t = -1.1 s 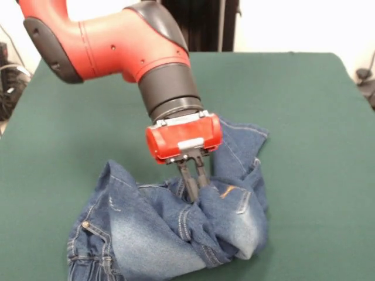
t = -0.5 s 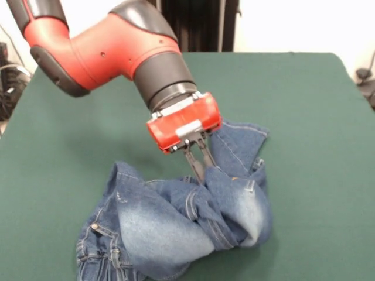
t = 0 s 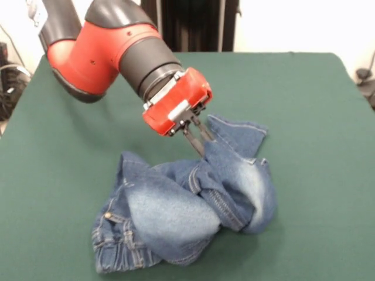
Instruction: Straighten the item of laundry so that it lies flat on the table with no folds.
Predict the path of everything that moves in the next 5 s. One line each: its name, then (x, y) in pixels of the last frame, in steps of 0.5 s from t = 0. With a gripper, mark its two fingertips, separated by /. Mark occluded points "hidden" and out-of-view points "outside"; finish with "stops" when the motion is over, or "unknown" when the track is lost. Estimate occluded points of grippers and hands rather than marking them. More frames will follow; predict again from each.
blue denim jeans: (186, 197) (205, 185) (206, 178) (204, 172) (206, 163) (205, 145) (204, 136) (207, 128) (210, 119) (212, 111) (213, 103)
robot gripper: (209, 161)/(217, 152) (228, 139)/(236, 129) (217, 126)/(226, 116) (210, 118)/(217, 108) (209, 109)/(216, 98) (204, 91)/(211, 79) (201, 81)/(207, 67) (201, 71)/(206, 57) (200, 60)/(205, 46) (200, 49)/(204, 35) (199, 39)/(204, 25)

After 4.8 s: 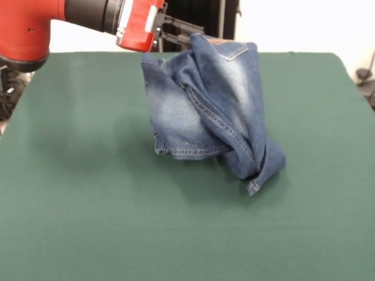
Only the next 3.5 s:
blue denim jeans: (213, 107) (213, 96) (206, 85) (203, 83) (200, 80) (196, 74) (181, 63) (165, 54)
robot gripper: (200, 44)/(204, 30) (199, 30)/(202, 16) (189, 16)/(191, 3) (185, 13)/(187, 0) (180, 10)/(182, 0) (174, 5)/(175, 0) (168, 0)/(169, 0) outside

